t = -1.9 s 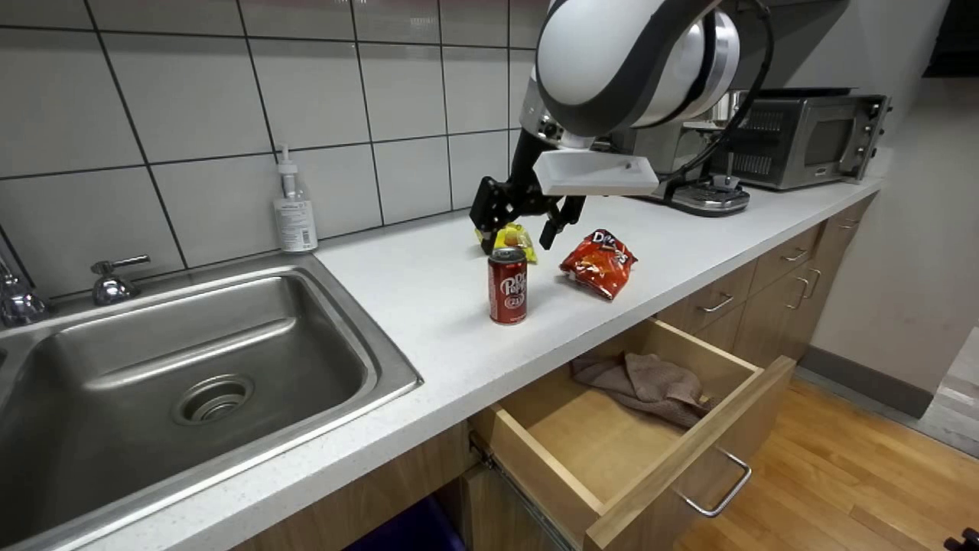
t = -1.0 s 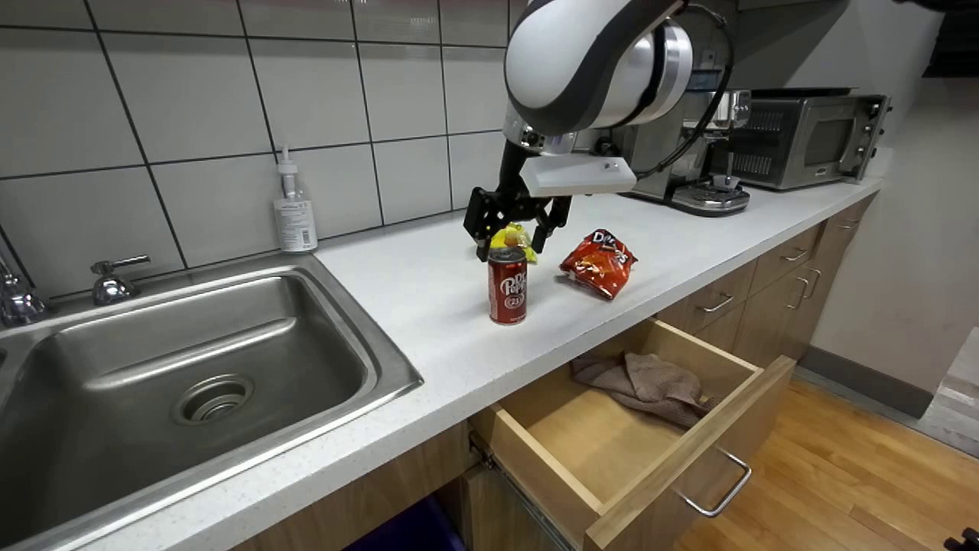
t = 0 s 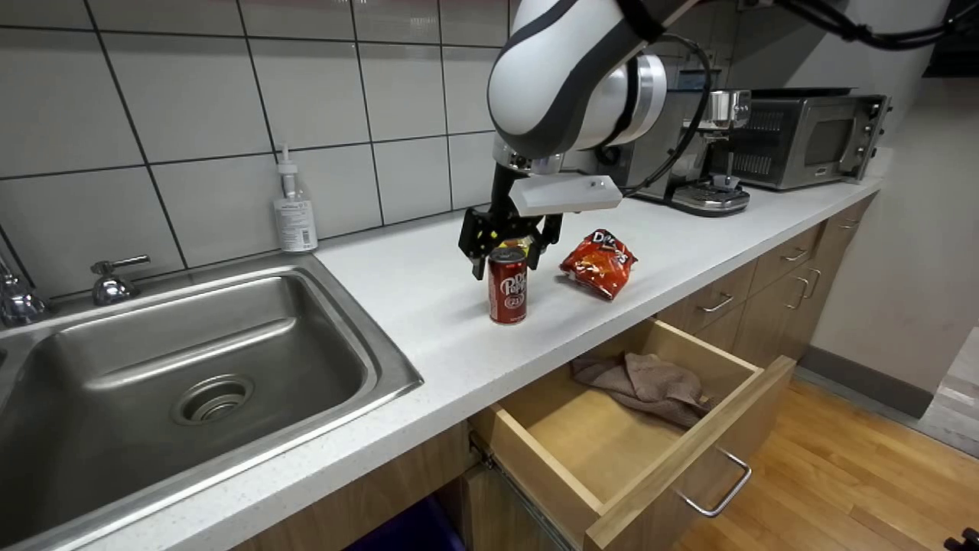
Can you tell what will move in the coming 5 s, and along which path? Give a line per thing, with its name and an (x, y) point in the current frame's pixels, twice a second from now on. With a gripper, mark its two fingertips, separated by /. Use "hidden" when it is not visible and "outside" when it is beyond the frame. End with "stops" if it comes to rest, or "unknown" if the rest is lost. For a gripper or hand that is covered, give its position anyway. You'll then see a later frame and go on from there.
red Dr Pepper can: (508, 286) (508, 286) (505, 286) (505, 288) (523, 291) (542, 294) (561, 297) (578, 310) (594, 329) (606, 345) (614, 359)
gripper: (529, 265)/(481, 276) (524, 268)/(478, 279) (517, 273)/(485, 280) (517, 273)/(485, 281) (527, 270)/(494, 278) (546, 275)/(514, 285) (570, 280)/(536, 291) (586, 291)/(553, 303) (601, 309)/(569, 324) (613, 324)/(581, 340) (622, 339)/(591, 356)

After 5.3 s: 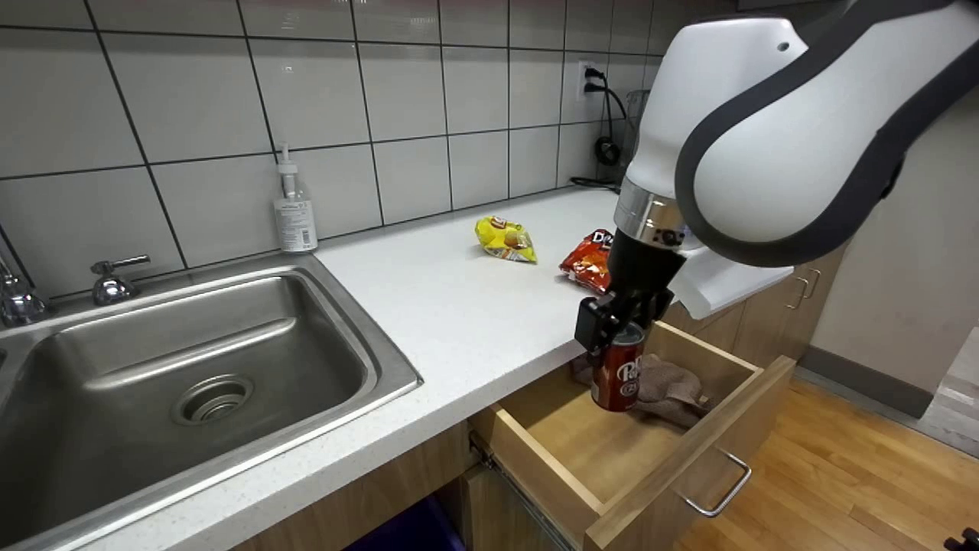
red Dr Pepper can: (618, 367) (615, 377) (613, 388) (614, 401) (612, 406) (609, 411) (603, 415) (588, 422) (590, 429) stops
gripper: (624, 345)/(594, 363) (621, 355)/(591, 373) (618, 366)/(589, 384) (622, 379)/(594, 397) (622, 387)/(594, 405) (620, 391)/(592, 409) (611, 392)/(582, 410) (596, 399)/(567, 416) (597, 406)/(567, 423) stops

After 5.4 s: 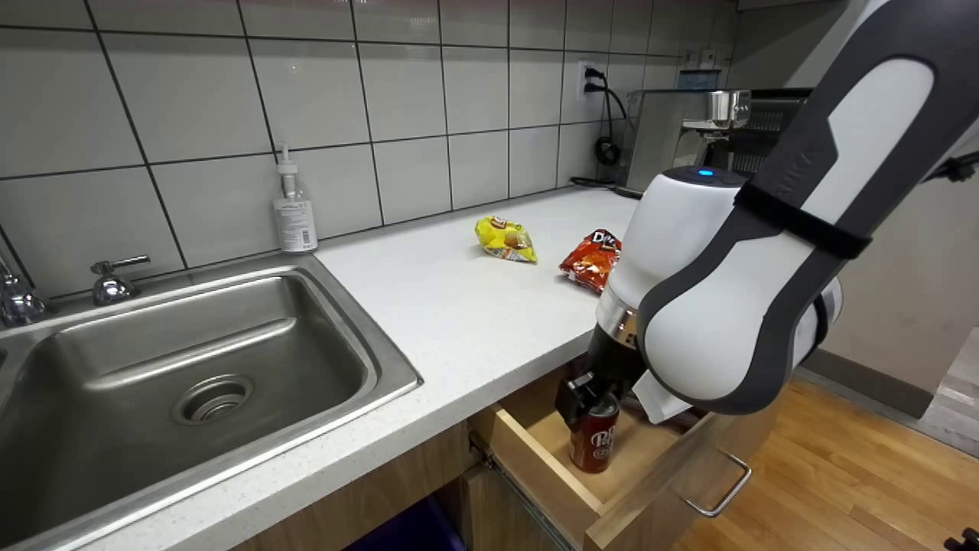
gripper: (602, 410)/(572, 426) (610, 401)/(565, 426) (606, 400)/(561, 425) (607, 393)/(561, 418) (620, 384)/(573, 408) (630, 379)/(582, 402) (631, 380)/(583, 403) (631, 381)/(583, 405) (638, 389)/(590, 417) (667, 394)/(621, 426) (669, 393)/(619, 423)

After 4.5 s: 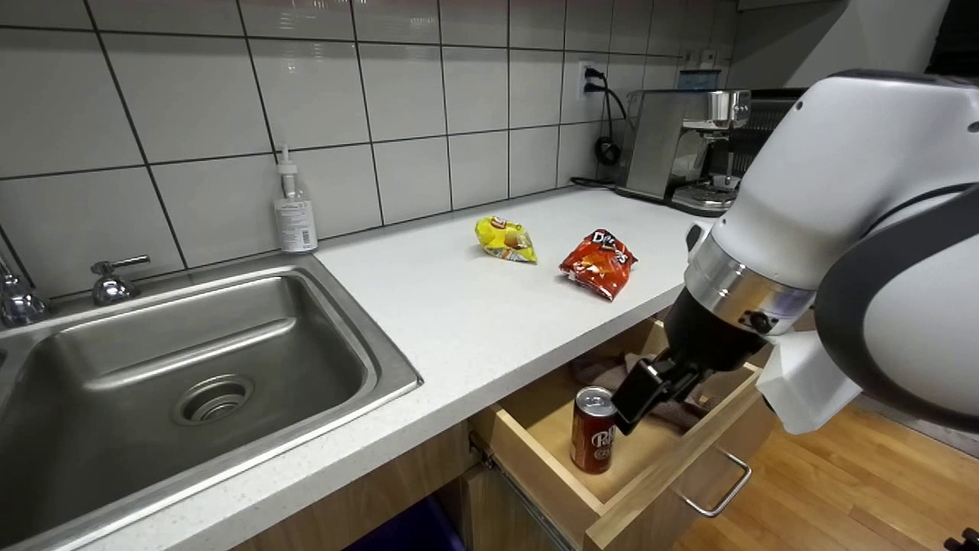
gripper: (669, 394)/(622, 426) (670, 392)/(620, 421) (699, 385)/(655, 410) (720, 402)/(679, 429) (729, 418)/(695, 455) (735, 431)/(703, 472) (742, 444)/(710, 489) (747, 448)/(712, 497) (750, 452)/(714, 501) (752, 455)/(714, 502) (746, 450)/(708, 494)

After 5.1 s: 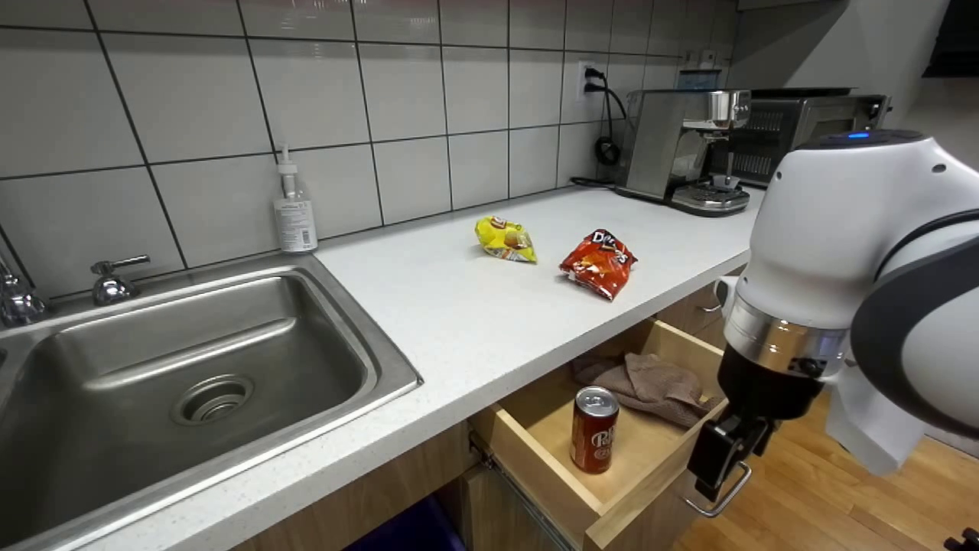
red Dr Pepper can: (593, 430) (593, 430) (592, 429) (587, 425) (582, 422) (577, 417) (569, 410) (560, 403) (553, 398) (547, 392) (546, 391)
wooden drawer with metal handle: (636, 439) (636, 439) (635, 438) (630, 435) (623, 433) (615, 429) (607, 424) (596, 418) (587, 414) (579, 409) (575, 407)
brown cloth: (642, 387) (642, 387) (641, 386) (637, 383) (633, 381) (627, 377) (621, 372) (612, 365) (606, 360) (600, 355) (597, 353)
gripper: (746, 448)/(707, 492) (737, 437)/(699, 478) (735, 435)/(697, 476) (730, 430)/(691, 468) (725, 424)/(686, 461) (716, 418)/(677, 455) (705, 413)/(666, 448) (690, 405)/(651, 439) (678, 398)/(639, 430) (668, 393)/(630, 424) (662, 389)/(625, 420)

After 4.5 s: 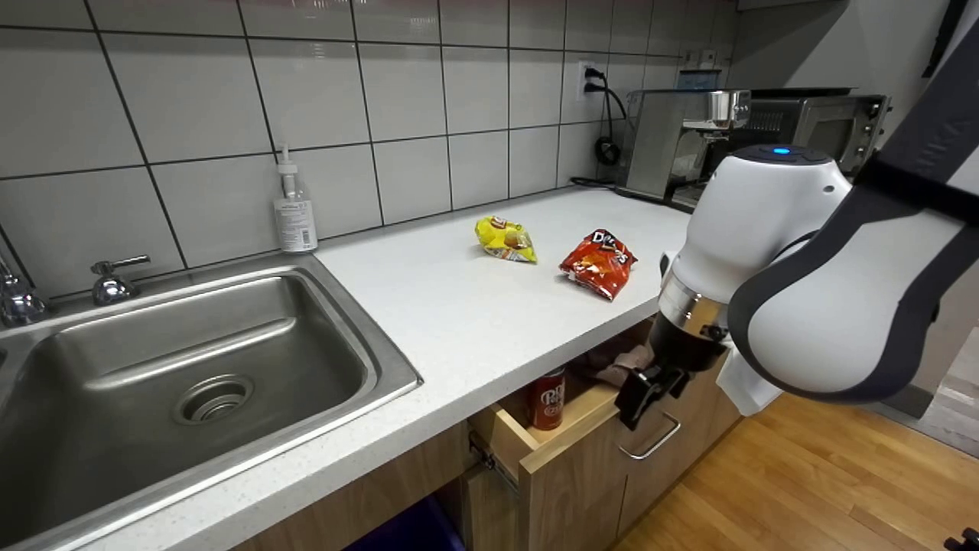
red Dr Pepper can: (546, 392) (545, 391) (545, 391) (545, 389) (546, 387) (545, 384) (543, 382) (541, 379) (538, 377) stops
wooden drawer with metal handle: (578, 409) (574, 407) (571, 405) (567, 403) (562, 401) (558, 399) (555, 396) (552, 394) stops
gripper: (668, 392)/(630, 424) (662, 389)/(624, 420) (656, 386)/(620, 416) (652, 382)/(616, 412) (647, 377)/(611, 406) (643, 375)/(608, 403) (641, 372)/(606, 401) (640, 367)/(605, 394) (638, 362)/(603, 389) stops

